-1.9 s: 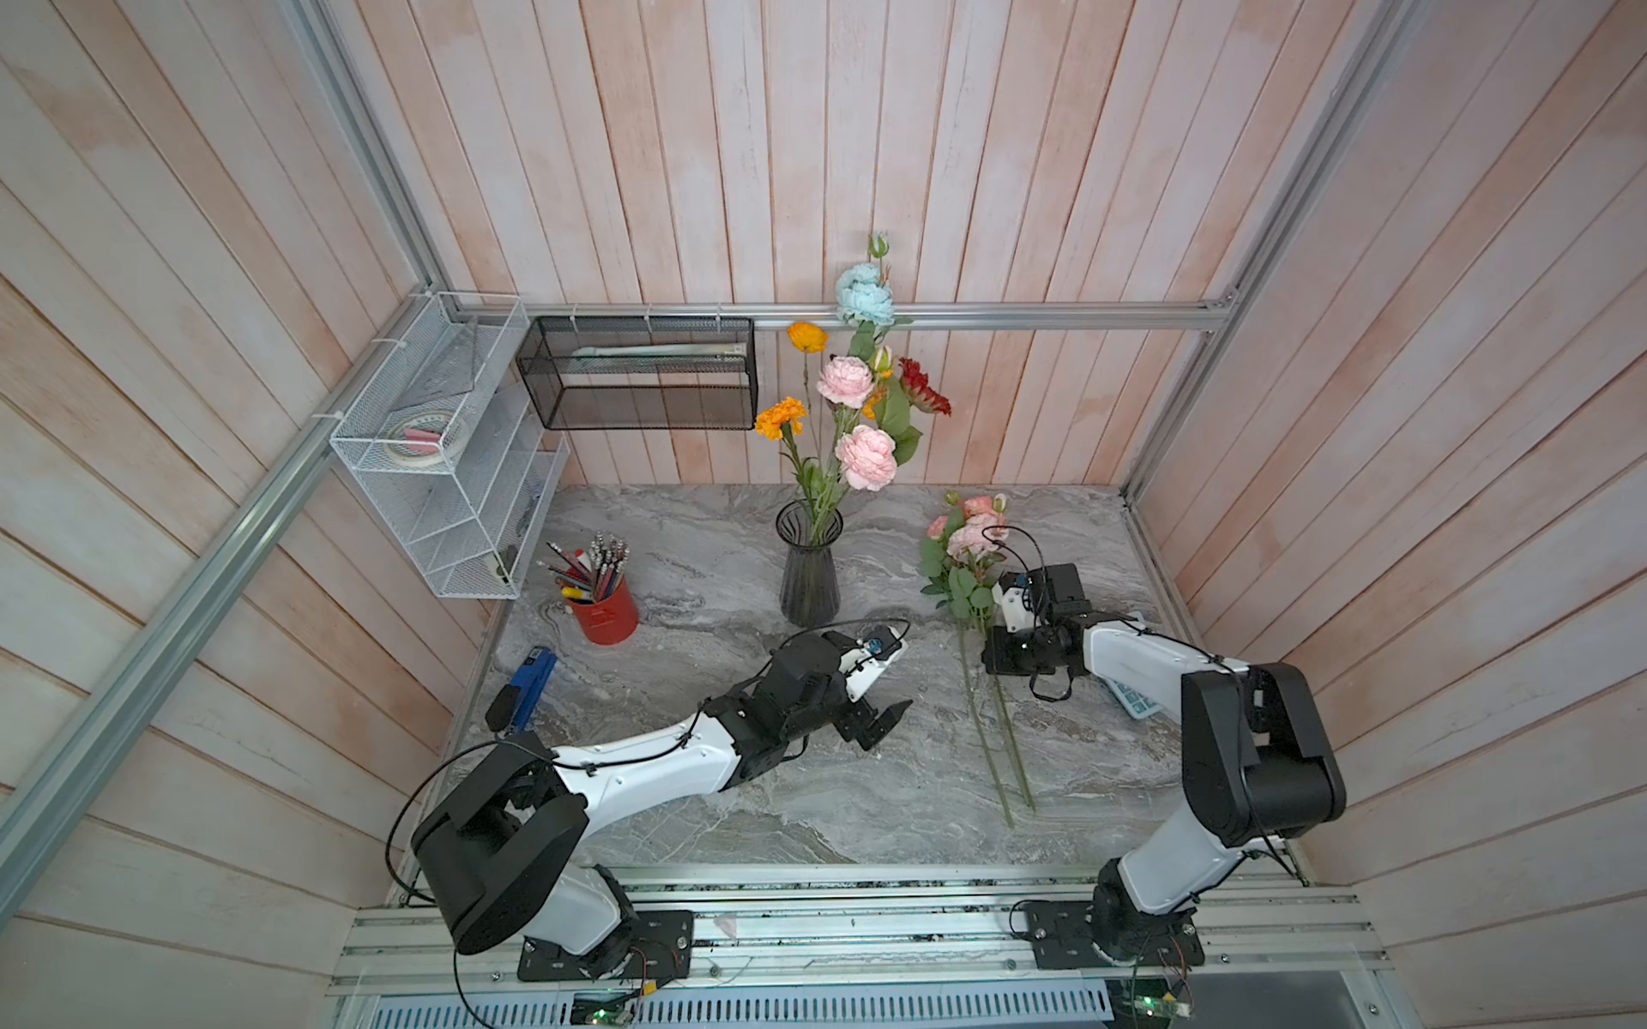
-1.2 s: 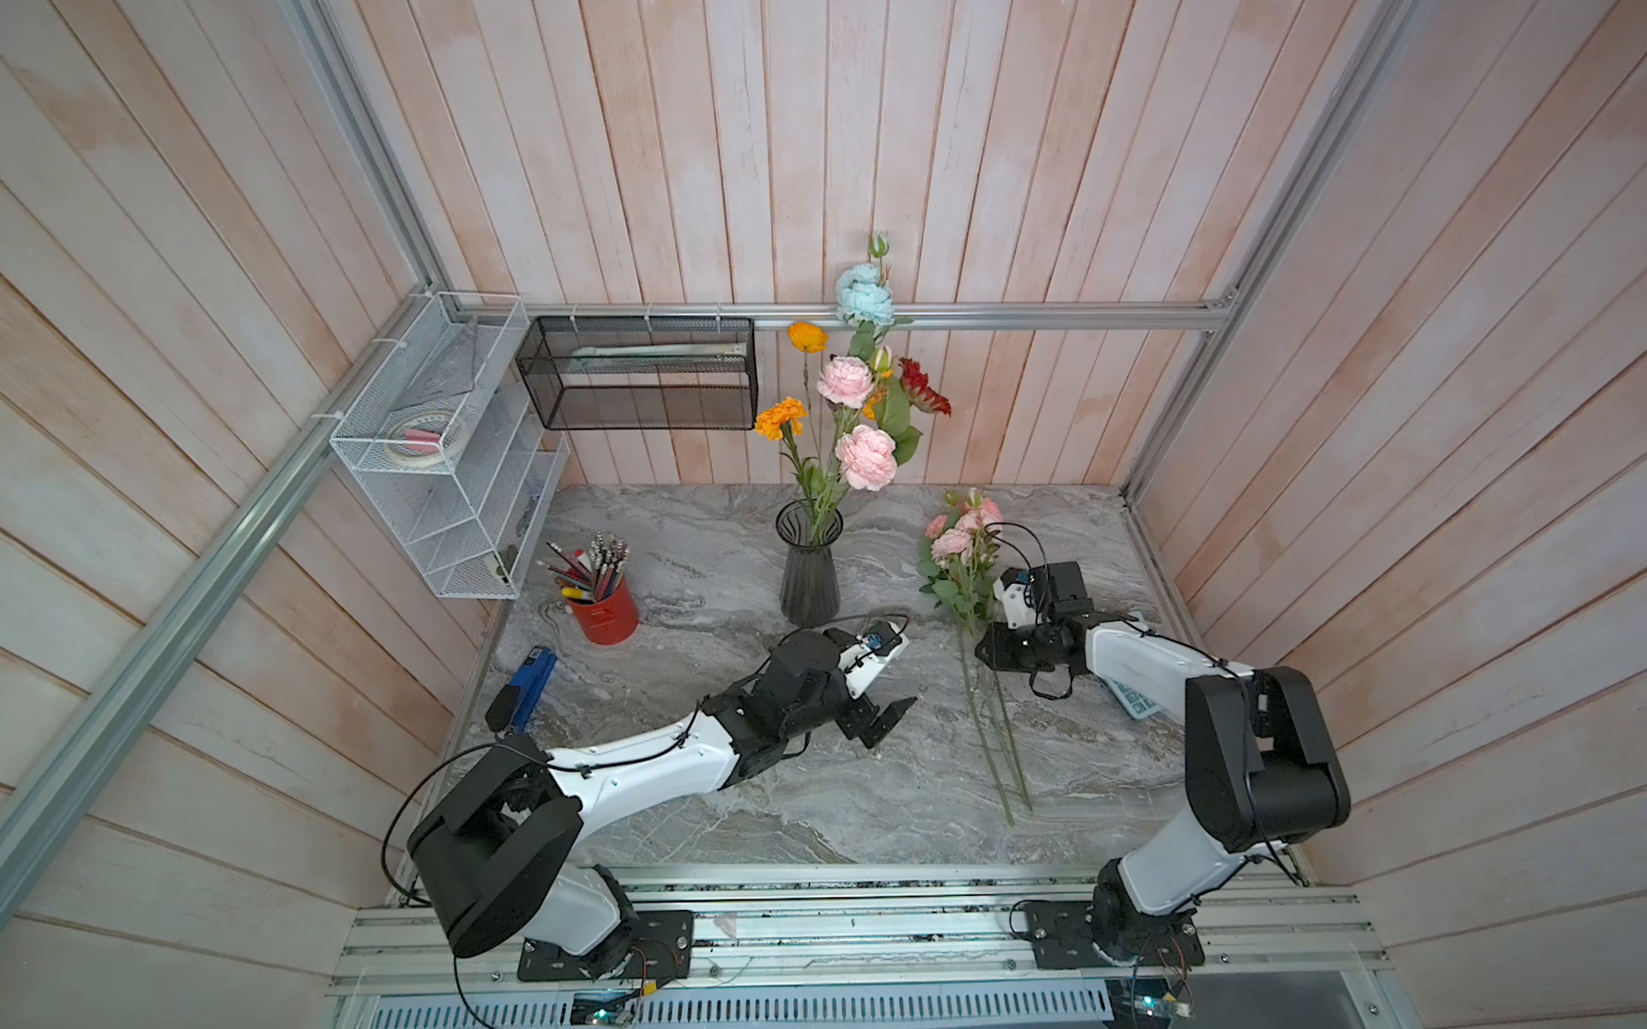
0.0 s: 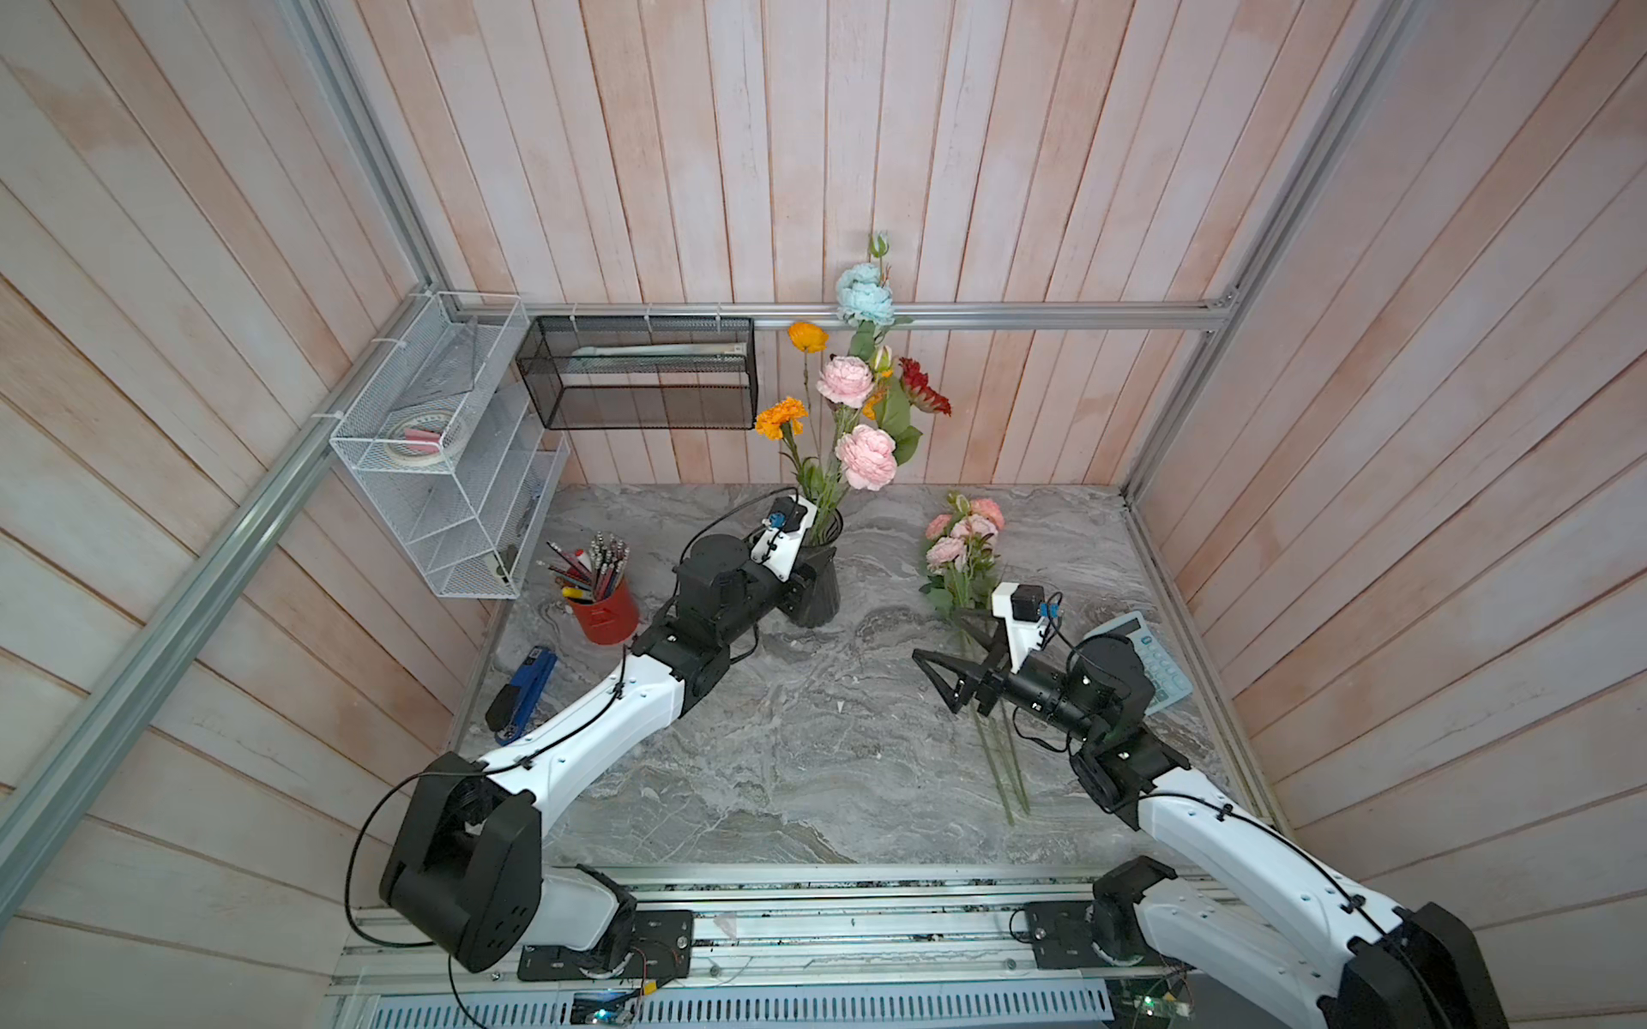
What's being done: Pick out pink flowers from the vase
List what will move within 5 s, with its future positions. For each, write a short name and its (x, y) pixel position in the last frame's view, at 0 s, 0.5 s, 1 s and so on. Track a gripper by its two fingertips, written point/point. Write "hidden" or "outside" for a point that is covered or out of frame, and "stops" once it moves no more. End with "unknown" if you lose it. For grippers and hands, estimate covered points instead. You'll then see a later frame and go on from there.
large pink peony stem: (849, 445) (849, 445) (849, 445) (846, 443) (833, 436) (824, 429) (806, 397) (766, 351) (829, 415) (909, 499) (914, 504)
robot's left gripper: (807, 534)/(833, 551) (819, 504)/(839, 515) (815, 498)/(835, 509) (812, 491)/(835, 502) (819, 495)/(825, 498) (813, 491)/(816, 493) (817, 469)/(820, 470) (795, 430)/(798, 432) (852, 508)/(854, 511) (902, 582)/(903, 585) (907, 586)/(908, 588)
robot's right gripper: (916, 651)/(951, 612) (907, 653)/(942, 615) (904, 654)/(940, 618) (903, 655)/(939, 619) (900, 652)/(937, 617) (898, 636)/(933, 600) (891, 616)/(926, 574) (902, 609)/(938, 561) (913, 617)/(947, 567) (905, 629)/(919, 590) (892, 622)/(896, 606)

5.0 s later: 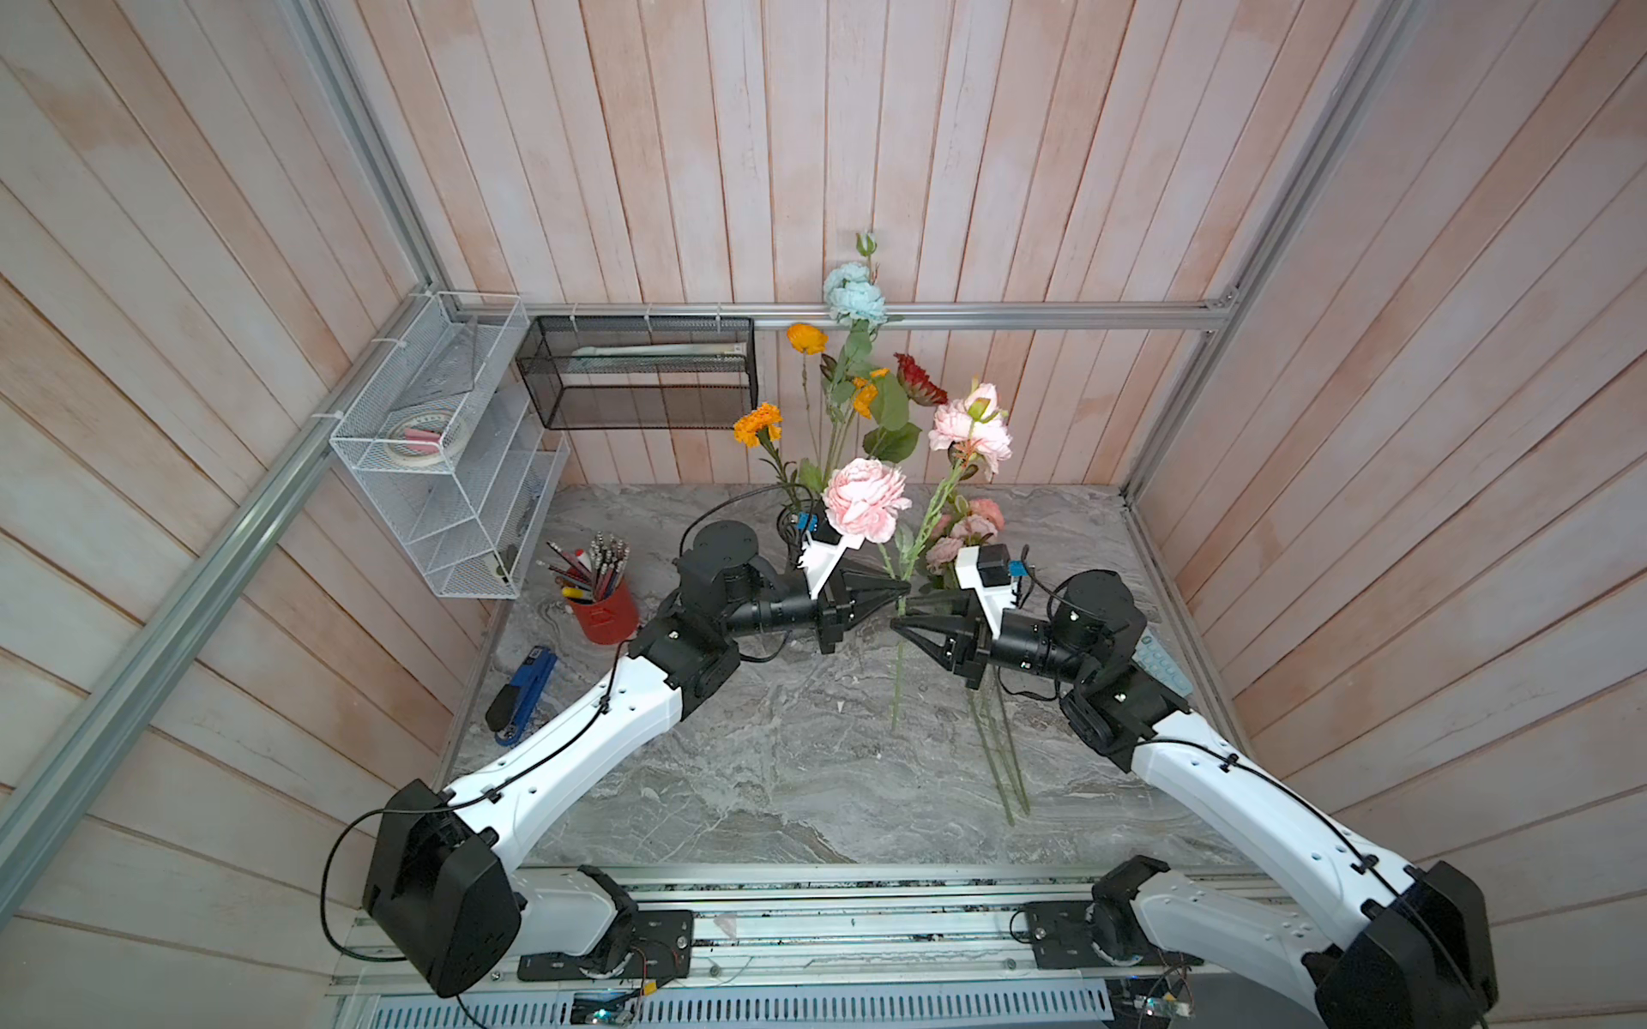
large pink peony stem: (914, 504) (916, 501) (922, 486) (1034, 457) (1027, 527) (1010, 567) (998, 587) stops
robot's left gripper: (907, 586)/(908, 588) (903, 578)/(911, 596) (877, 576)/(912, 648) (828, 585)/(878, 648) (814, 607)/(865, 662) (817, 616)/(868, 670) (825, 622)/(874, 675) (826, 628)/(873, 682) (825, 627)/(873, 681) (758, 609)/(818, 648) (598, 659)/(665, 652)
robot's right gripper: (892, 622)/(896, 606) (893, 615)/(894, 611) (898, 599)/(900, 595) (1005, 548)/(1008, 548) (1024, 613)/(1027, 613) (1013, 641)/(1016, 641) (1003, 660)/(1006, 660) (1003, 670)/(1006, 670) (1001, 663)/(1014, 662) (990, 635)/(1036, 630) (1025, 640)/(1087, 647)

